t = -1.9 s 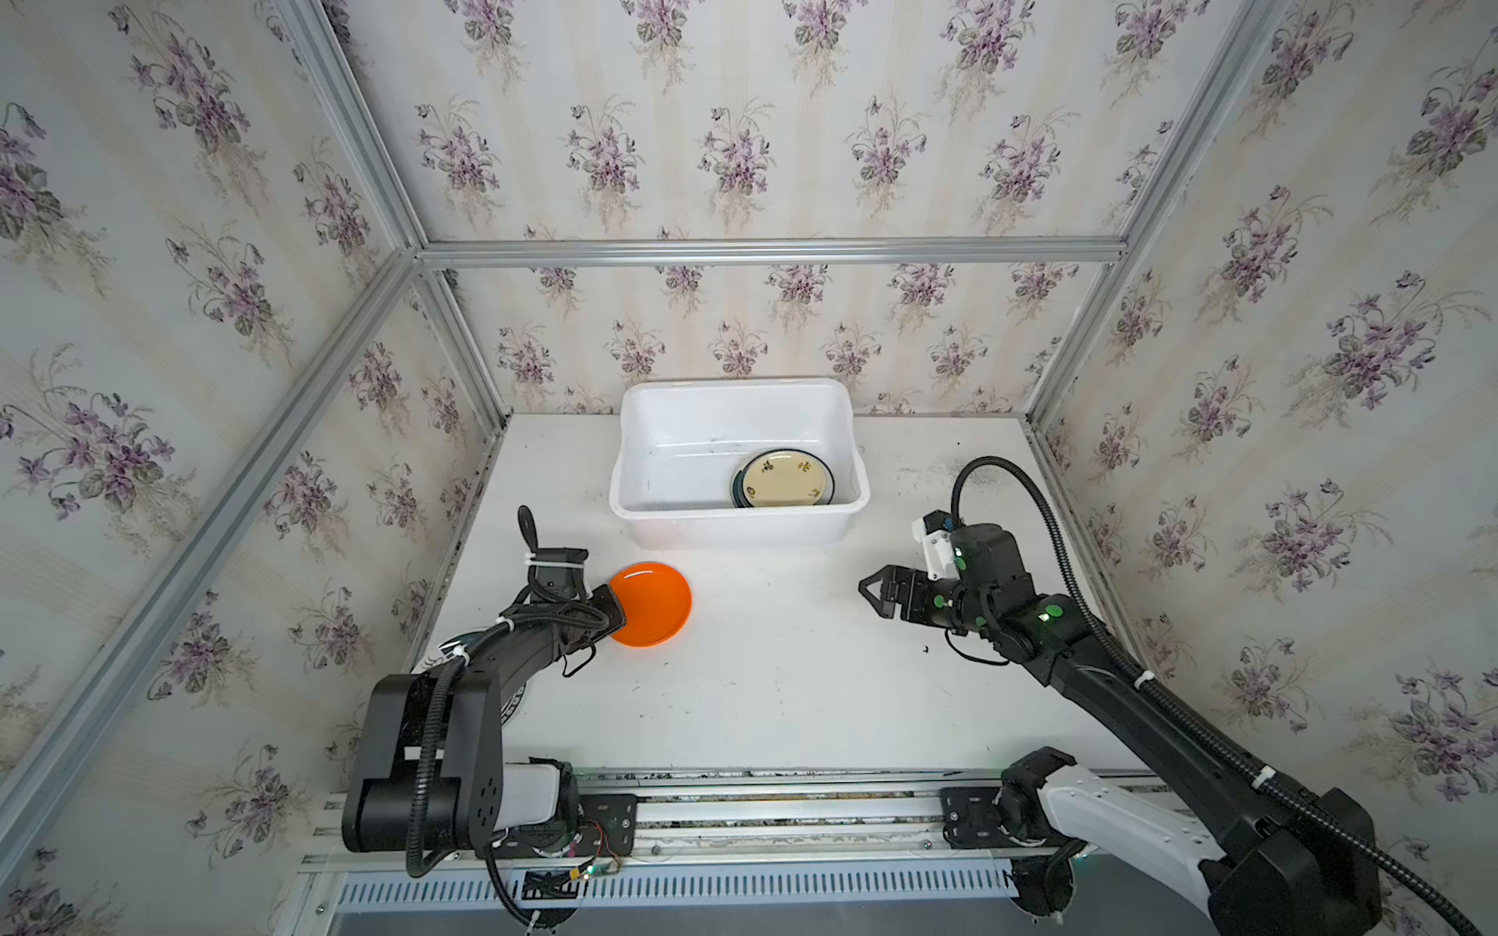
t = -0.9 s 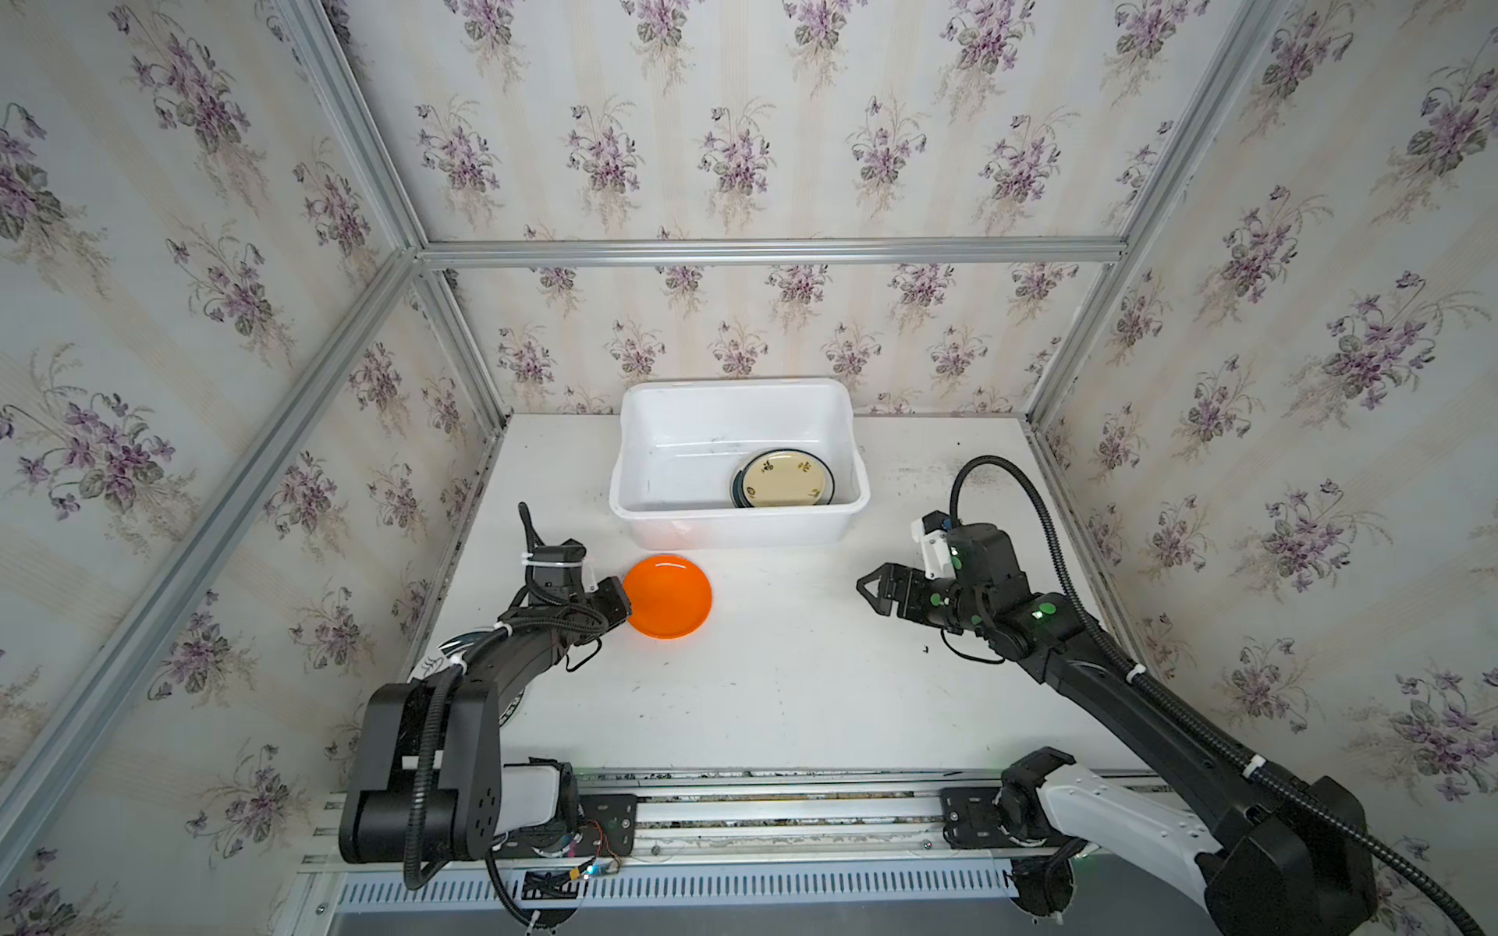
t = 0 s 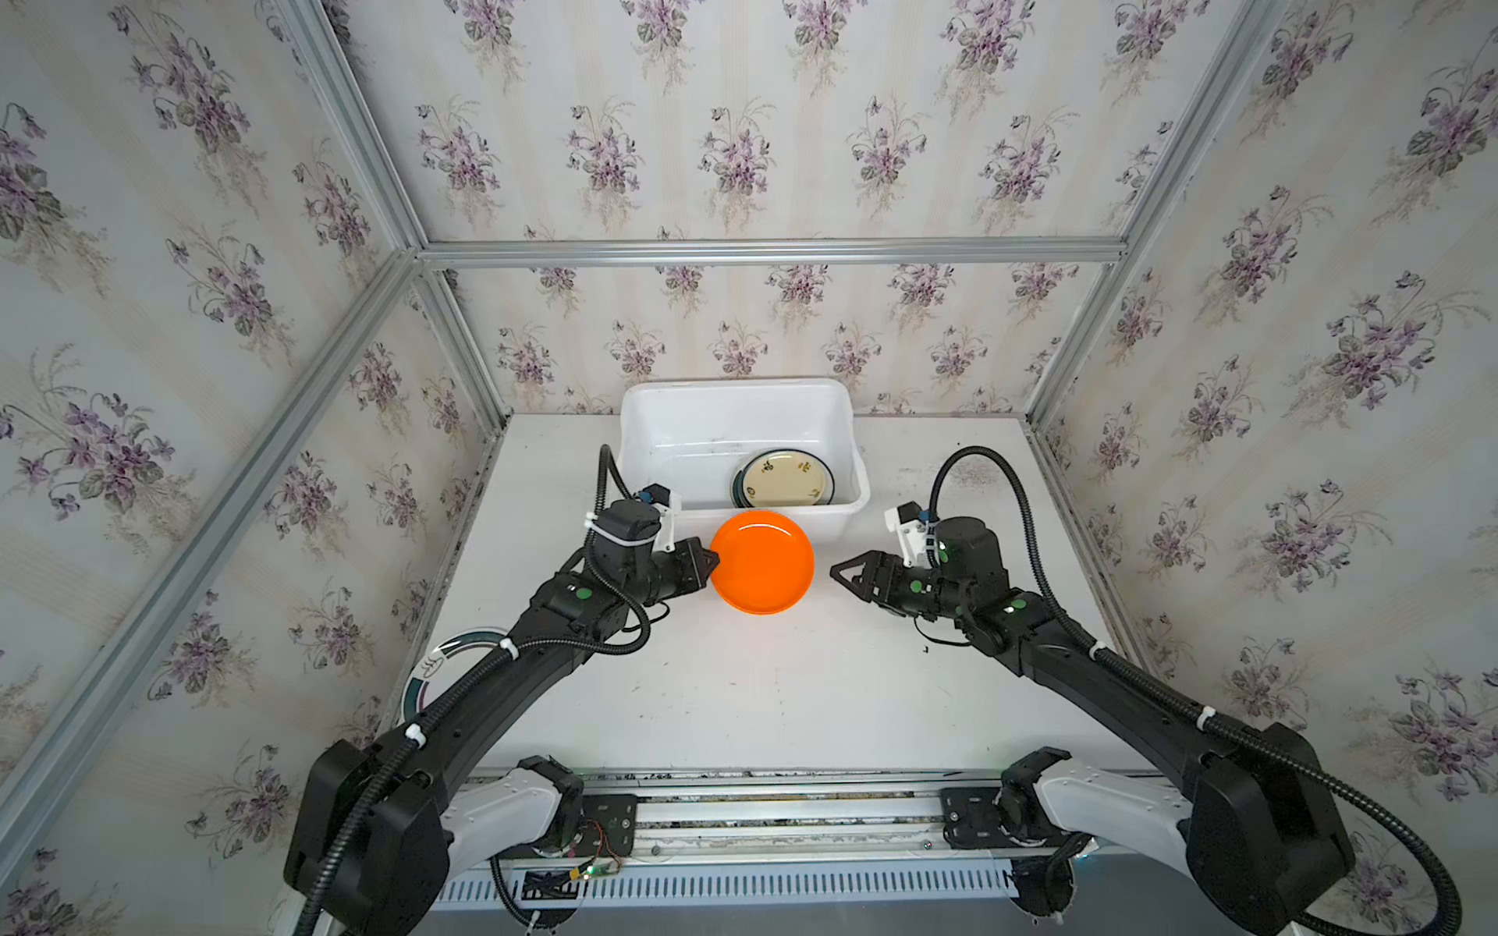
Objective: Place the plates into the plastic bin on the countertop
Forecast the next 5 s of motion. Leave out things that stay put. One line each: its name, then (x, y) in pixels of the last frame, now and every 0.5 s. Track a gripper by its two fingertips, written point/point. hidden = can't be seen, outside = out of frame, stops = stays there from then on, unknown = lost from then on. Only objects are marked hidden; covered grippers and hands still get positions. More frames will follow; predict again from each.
orange plate: (761, 562) (805, 573) (812, 571) (820, 547) (805, 506) (789, 464) (791, 469) (790, 477) stops
robot's left gripper: (715, 559)/(717, 558) (758, 564)/(761, 563) (736, 566)/(785, 556) (697, 554)/(746, 541) (662, 561)/(710, 545) (624, 564)/(674, 543) (585, 562)/(638, 537) (574, 567)/(626, 538) (555, 583)/(605, 549) (533, 638)/(578, 593) (501, 661)/(545, 610)
robot's right gripper: (831, 571)/(852, 581) (840, 571)/(844, 573) (848, 571)/(851, 572) (861, 546)/(864, 547) (847, 491)/(851, 492) (819, 451)/(823, 452) (821, 465)/(825, 465) (816, 466)/(835, 469) (805, 430)/(844, 437) (806, 435)/(843, 442) (815, 455)/(853, 459)

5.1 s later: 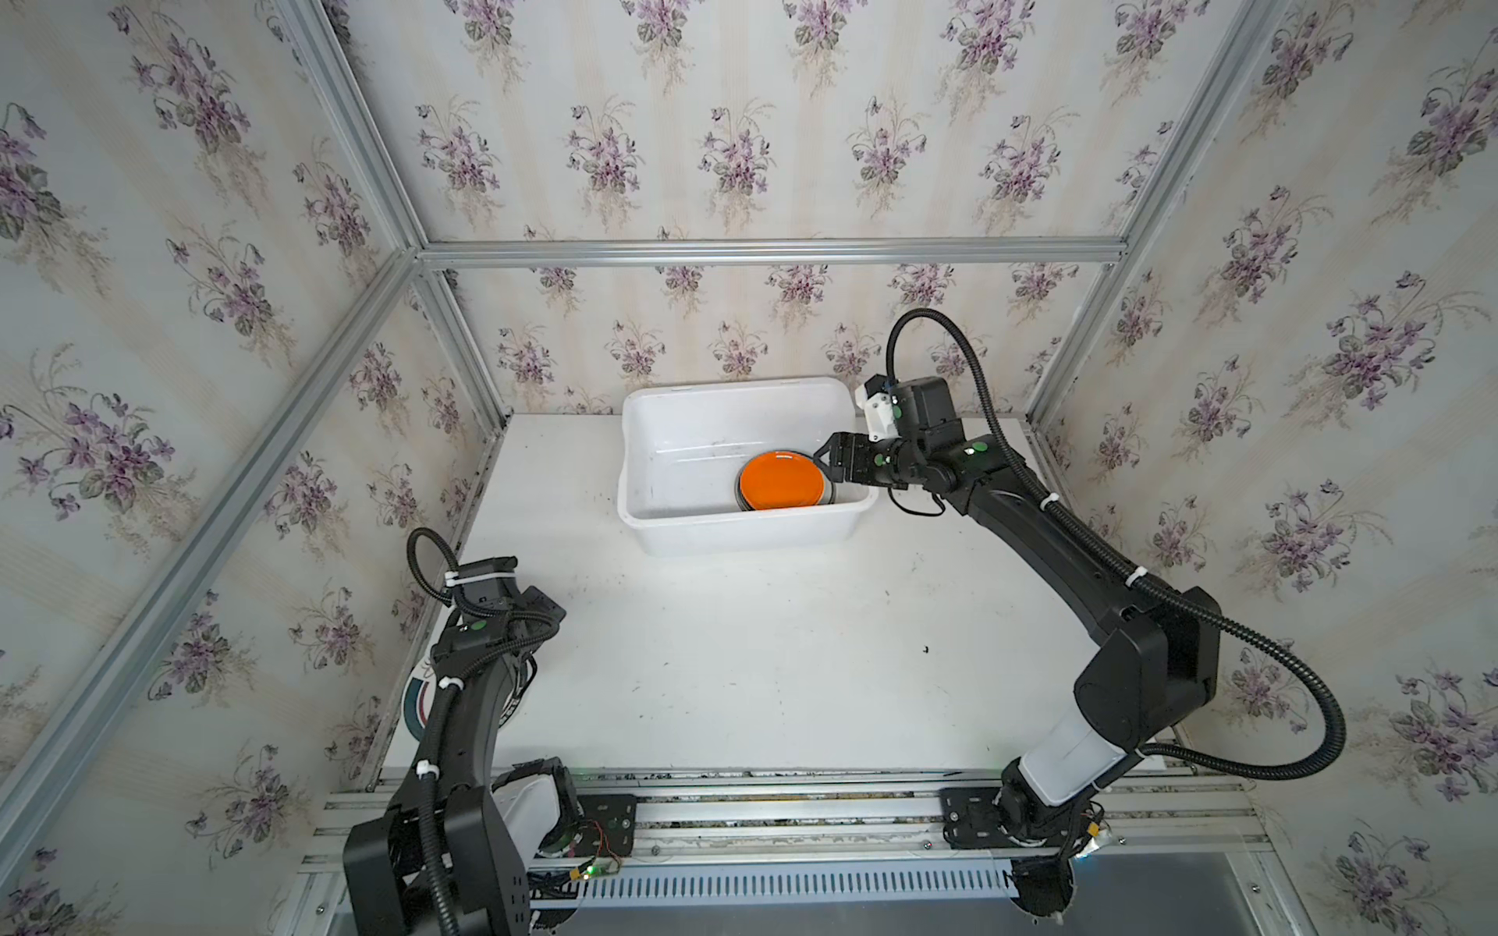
white plate with dark green rim: (463, 688) (463, 688) (487, 679) (515, 665) (536, 639) (538, 636) (538, 636) (539, 636) (547, 628) (566, 611) (578, 599)
robot's left gripper: (498, 665)/(542, 614) (507, 675)/(549, 624) (528, 649)/(571, 605) (559, 637)/(603, 597) (585, 624)/(627, 586) (522, 635)/(561, 586) (481, 689)/(518, 631) (486, 701)/(519, 642) (496, 662)/(516, 627) (522, 642)/(536, 618) (539, 635)/(546, 623)

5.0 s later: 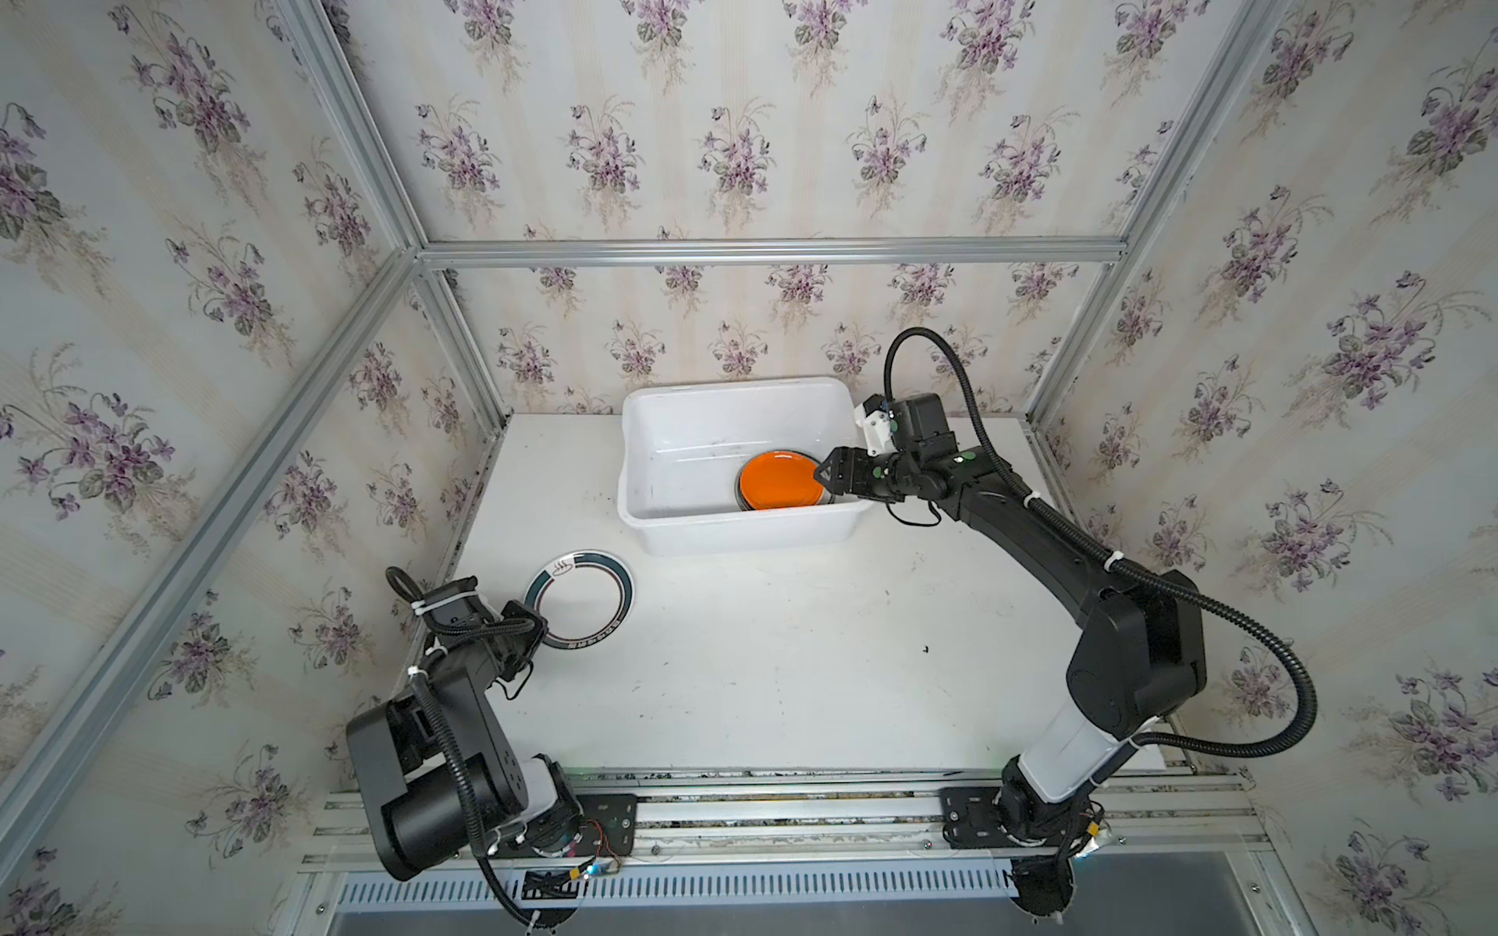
white plate with dark green rim: (578, 599) (584, 593) (585, 590) (578, 586) (574, 564) (557, 550) (566, 519) (627, 496) (699, 476) (748, 463) (767, 462)
robot's left gripper: (539, 635)/(546, 623) (548, 627)/(551, 621) (547, 621)/(550, 617) (540, 613)/(542, 610) (532, 591)/(534, 588) (510, 575)/(513, 572) (514, 550)/(516, 547) (575, 507)/(577, 505) (656, 476)/(658, 474) (705, 461)/(707, 460) (723, 462)/(727, 460)
robot's right gripper: (816, 473)/(849, 480) (816, 476)/(849, 482) (819, 477)/(852, 484) (821, 476)/(854, 483) (819, 475)/(850, 483) (811, 468)/(839, 477) (801, 464)/(824, 475) (800, 462)/(822, 472) (801, 462)/(821, 475) (801, 464)/(817, 476) (813, 461)/(815, 463)

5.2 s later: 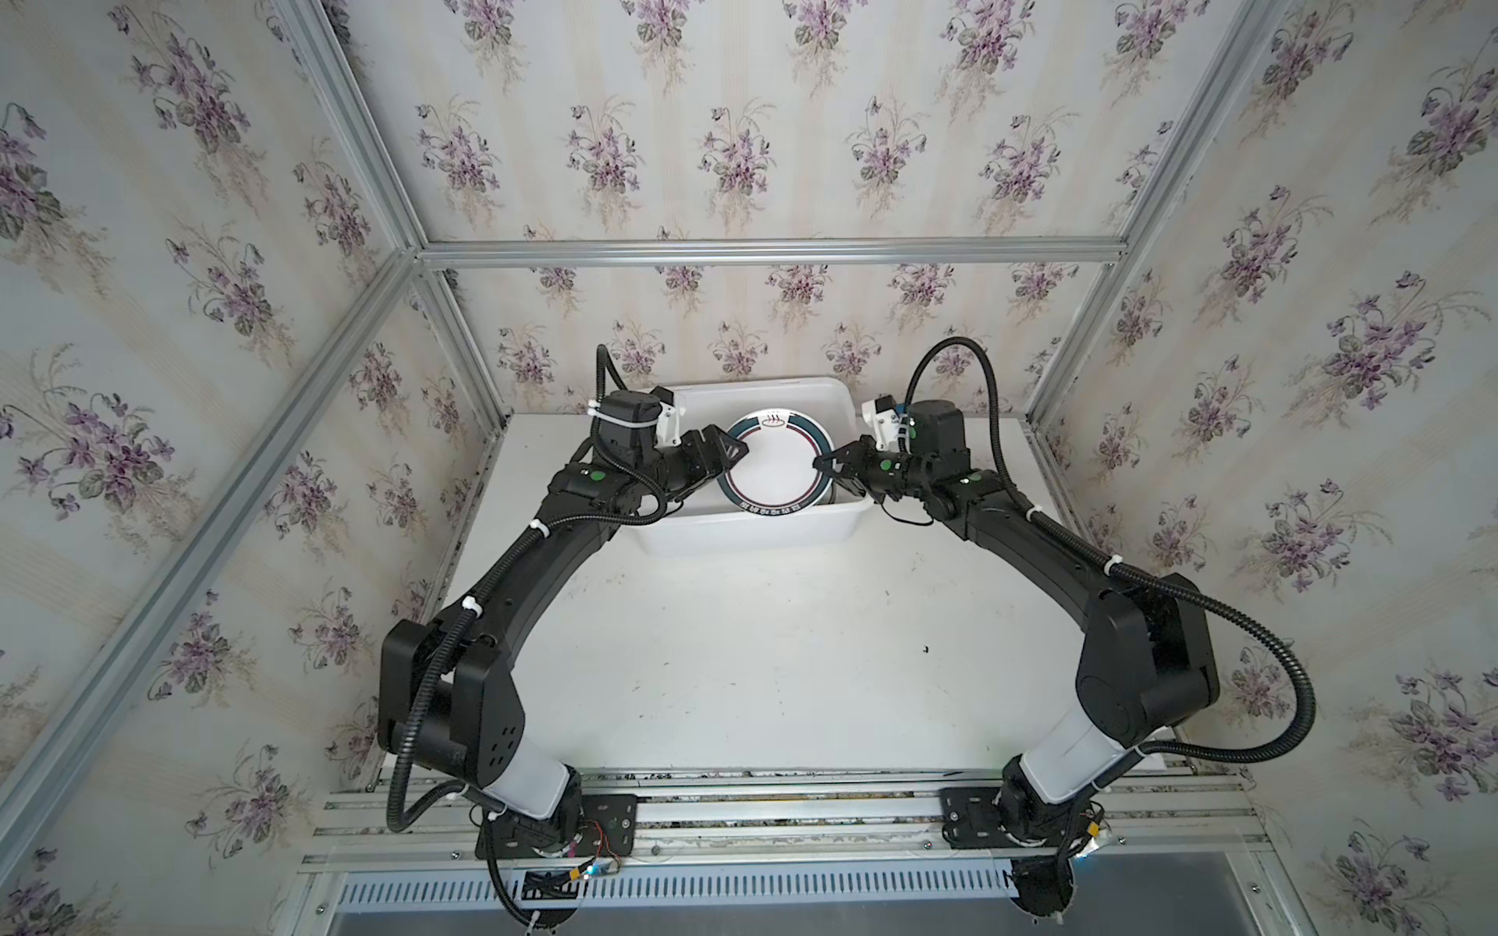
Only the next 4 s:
robot's left gripper: (712, 468)/(745, 447) (666, 463)/(706, 436) (633, 470)/(674, 442) (614, 481)/(654, 451) (590, 494)/(632, 463) (530, 533)/(585, 506) (528, 554)/(586, 537) (556, 540)/(614, 536) (568, 538)/(626, 539)
robot's right gripper: (815, 461)/(817, 463) (833, 443)/(836, 444) (822, 466)/(826, 467) (817, 469)/(821, 470) (816, 451)/(852, 460) (868, 467)/(914, 471) (914, 497)/(968, 502) (940, 524)/(1000, 528) (954, 536)/(1015, 541)

